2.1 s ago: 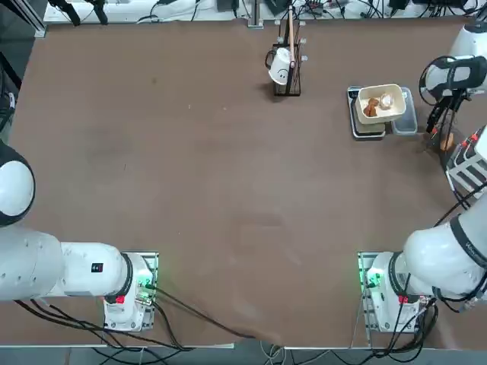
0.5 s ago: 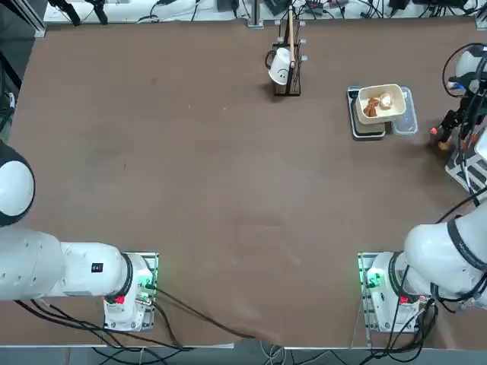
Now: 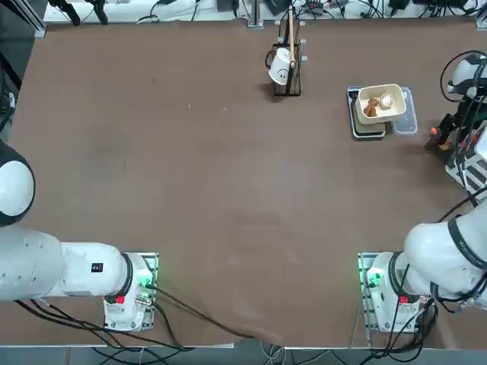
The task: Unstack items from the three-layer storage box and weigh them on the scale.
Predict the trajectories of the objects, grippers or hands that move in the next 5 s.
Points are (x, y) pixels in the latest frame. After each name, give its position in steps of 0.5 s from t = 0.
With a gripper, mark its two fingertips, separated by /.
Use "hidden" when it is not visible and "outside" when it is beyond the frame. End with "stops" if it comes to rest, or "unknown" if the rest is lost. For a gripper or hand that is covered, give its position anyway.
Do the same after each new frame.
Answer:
small orange-brown food piece: (447, 142) (447, 142) (446, 141) (445, 140) (453, 129) (431, 102) (393, 92) (374, 99) (370, 103) stops
right gripper: (439, 144)/(452, 149) (439, 144)/(449, 149) (437, 144)/(447, 148) (436, 143)/(446, 146) (445, 131)/(457, 134) (423, 104)/(436, 108) (388, 88)/(400, 96) (381, 84)/(396, 95) (404, 95)/(414, 98) (415, 108)/(421, 109) (419, 121)/(424, 121)

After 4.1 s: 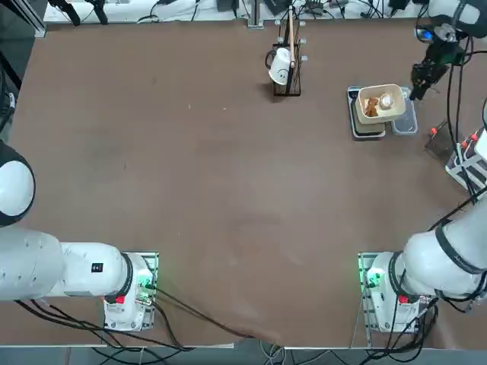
translucent drawer with red knob: (444, 141) (445, 142) (445, 142) (445, 142) (453, 150) (460, 156) (462, 157) stops
right gripper: (412, 99)/(419, 99) (416, 111)/(422, 112) (420, 124)/(425, 125) (424, 136)/(428, 138) (434, 144)/(438, 146) (443, 151)/(446, 152) (444, 152)/(448, 154) (446, 154)/(450, 156) (447, 153)/(451, 155) (450, 138)/(454, 139) (449, 101)/(457, 102)

